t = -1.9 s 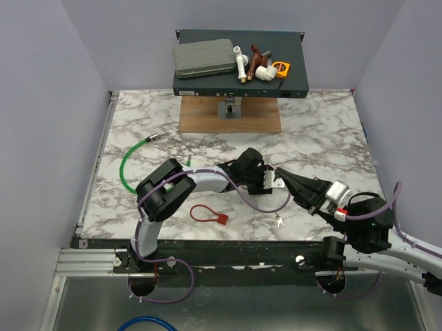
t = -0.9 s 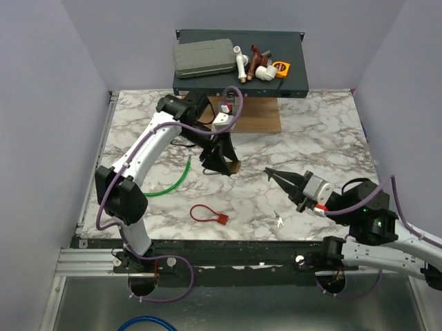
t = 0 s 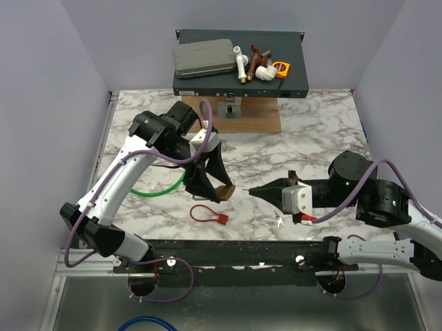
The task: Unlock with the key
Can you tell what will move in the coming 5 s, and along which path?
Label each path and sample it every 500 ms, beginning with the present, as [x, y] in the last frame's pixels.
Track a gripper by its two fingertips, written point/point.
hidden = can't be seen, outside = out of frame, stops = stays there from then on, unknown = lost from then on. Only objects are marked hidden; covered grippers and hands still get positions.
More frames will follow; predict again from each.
silver key on a ring: [248, 190] [246, 198] [244, 202] [243, 200] [242, 199] [241, 199] [240, 198] [239, 196] [238, 197] stops
robot's left gripper: [230, 186]/[222, 199] [235, 187]/[226, 199] [237, 191]/[227, 203] [237, 191]/[227, 204] [237, 192]/[228, 204] [237, 192]/[227, 204] [235, 189]/[226, 202] [234, 186]/[225, 199] [234, 190]/[224, 202] [233, 190]/[223, 204] [231, 192]/[222, 205]
robot's right gripper: [249, 191]/[249, 191] [246, 200]/[246, 200] [244, 203]/[243, 203] [242, 202]/[242, 201] [242, 200]/[242, 200] [240, 201]/[240, 200] [238, 201]/[238, 201] [237, 198]/[237, 198] [237, 199]/[237, 199] [235, 199]/[235, 199] [233, 199]/[233, 199]

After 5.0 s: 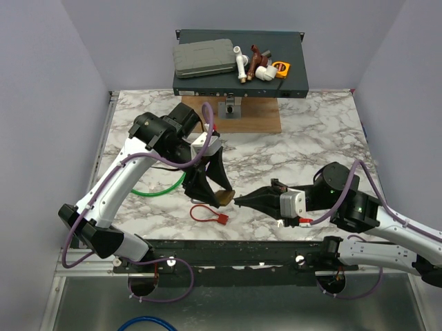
brass padlock: [216, 198] [214, 194] [214, 194] [214, 193] [213, 190] [215, 187] [216, 186] [218, 186] [221, 187] [224, 178] [218, 173]
silver key on a ring: [235, 199] [235, 197] [235, 195] [235, 192] [234, 188] [233, 187] hidden [237, 183] [236, 185] hidden hidden
robot's left gripper: [231, 192]/[222, 205] [229, 188]/[220, 201] [228, 188]/[220, 201] [228, 188]/[219, 201] [227, 183]/[220, 195] [229, 181]/[222, 192] [230, 180]/[223, 191] [232, 177]/[224, 188] [228, 179]/[226, 182] [222, 171]/[214, 197] [205, 151]/[208, 181]
robot's right gripper: [233, 199]/[233, 199] [232, 198]/[232, 198] [233, 196]/[233, 196] [232, 193]/[232, 193] [232, 190]/[232, 189] [231, 187]/[231, 187] [229, 187]/[229, 186] [229, 193]/[225, 179] [225, 189]/[225, 186] [228, 175]/[228, 171] [220, 168]/[220, 164]

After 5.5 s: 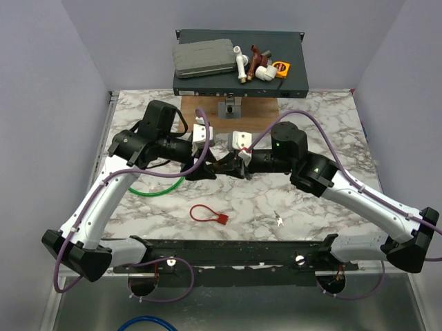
brass padlock: [211, 168] [208, 168] [209, 173] [207, 182] [208, 172] [208, 171] [208, 170] [208, 170] [208, 170] [206, 162] [204, 156]
silver key on a ring: hidden hidden [224, 163] [223, 172] [222, 162] [221, 161] [220, 159] [221, 160] [221, 160] [221, 154] [222, 148]
robot's left gripper: [217, 162]/[217, 176] [215, 169]/[215, 174] [215, 174]/[215, 178] [214, 184]/[213, 188] [218, 162]/[218, 165] [214, 168]/[214, 172] [213, 170]/[213, 174] [213, 171]/[213, 174] [213, 172]/[213, 176] [214, 164]/[214, 168] [213, 156]/[214, 159]
robot's right gripper: [214, 169]/[214, 165] [212, 170]/[212, 161] [227, 158]/[231, 138] [228, 147]/[230, 133] [229, 153]/[231, 142] [225, 154]/[226, 147] [223, 159]/[222, 151] [220, 157]/[219, 153] [219, 157]/[219, 157] [217, 151]/[217, 151] [220, 148]/[220, 147]

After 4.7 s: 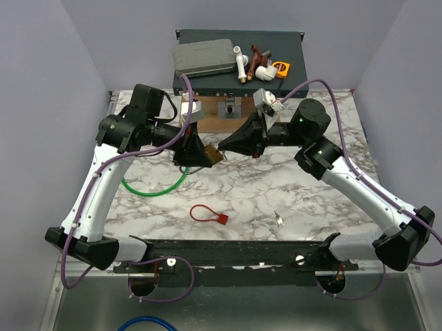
brass padlock: [206, 158] [204, 154] [198, 156] [200, 159] [202, 162] [203, 164] [204, 170] [205, 172] [206, 177] [205, 175] [204, 173]
silver key on a ring: [222, 150] [222, 148] [220, 156] [220, 158] [221, 161] [224, 165] [226, 171] [227, 174] [227, 177] [225, 176] [223, 172]
robot's left gripper: [213, 160]/[214, 163] [213, 155]/[213, 158] [208, 157]/[208, 161] [208, 160]/[208, 165] [211, 164]/[211, 168] [210, 159]/[210, 164] [212, 172]/[212, 176] [214, 173]/[213, 178] stops
robot's right gripper: [218, 148]/[218, 148] [220, 148]/[220, 146] [224, 167]/[223, 158] [224, 162]/[223, 156] [222, 158]/[222, 157] [222, 161]/[222, 161] [230, 162]/[231, 147] [228, 160]/[238, 136] [237, 157]/[250, 140] [236, 155]/[254, 140] [233, 153]/[252, 140]

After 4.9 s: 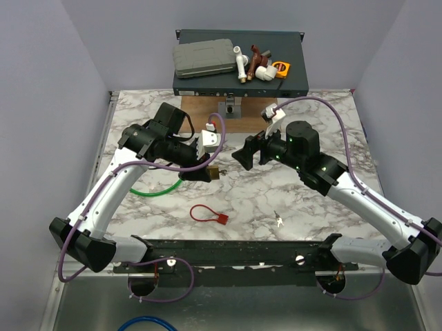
brass padlock: [204, 173] [204, 173] [205, 174] [205, 174] [203, 174] [200, 174] hidden hidden hidden [210, 169] [212, 166]
silver key on a ring: [223, 172] [224, 172] [224, 172] [224, 172] [221, 173] [217, 173] [211, 165] hidden hidden [231, 172] [233, 170]
robot's left gripper: [211, 175]/[211, 179] [212, 177]/[212, 180] [213, 176]/[213, 180] [213, 176]/[213, 180] [212, 176]/[212, 180] [206, 175]/[207, 179] [200, 159]/[201, 164] [199, 150]/[199, 155] [216, 164]/[216, 168] [221, 171]/[221, 175] [222, 167]/[222, 171]
robot's right gripper: [233, 153]/[252, 140] [228, 160]/[237, 149] [225, 172]/[228, 162] [224, 172]/[225, 166] [223, 172]/[223, 172] [217, 171]/[217, 171] [211, 158]/[211, 158] [209, 154]/[209, 152] [226, 158]/[227, 141] [221, 159]/[221, 149] [221, 158]/[221, 157]

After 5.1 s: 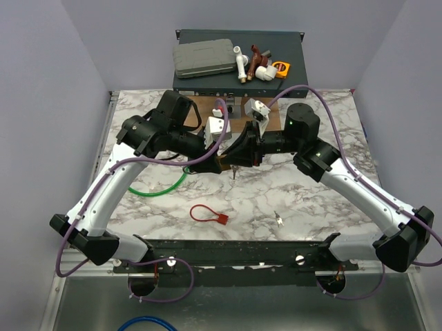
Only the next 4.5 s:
brass padlock: [212, 165] [215, 163] [217, 165] [217, 166] [217, 167] [217, 168] [219, 175] stops
silver key on a ring: [234, 169] [236, 166] [235, 165] hidden hidden hidden hidden hidden [233, 180] [233, 178]
robot's left gripper: [222, 167]/[222, 170] [222, 162]/[222, 167] [201, 171]/[201, 177] [193, 167]/[193, 168] [191, 160]/[191, 161] [197, 161]/[197, 163] [205, 167]/[205, 170] [206, 168]/[207, 172] [196, 159]/[200, 169] [194, 162]/[202, 183]
robot's right gripper: [221, 159]/[221, 156] [221, 154]/[221, 152] [222, 156]/[222, 155] [218, 156]/[219, 155] [216, 153]/[216, 153] [219, 160]/[220, 160] [222, 169]/[222, 168] [223, 172]/[224, 171] [223, 173]/[224, 173] [223, 168]/[230, 167]

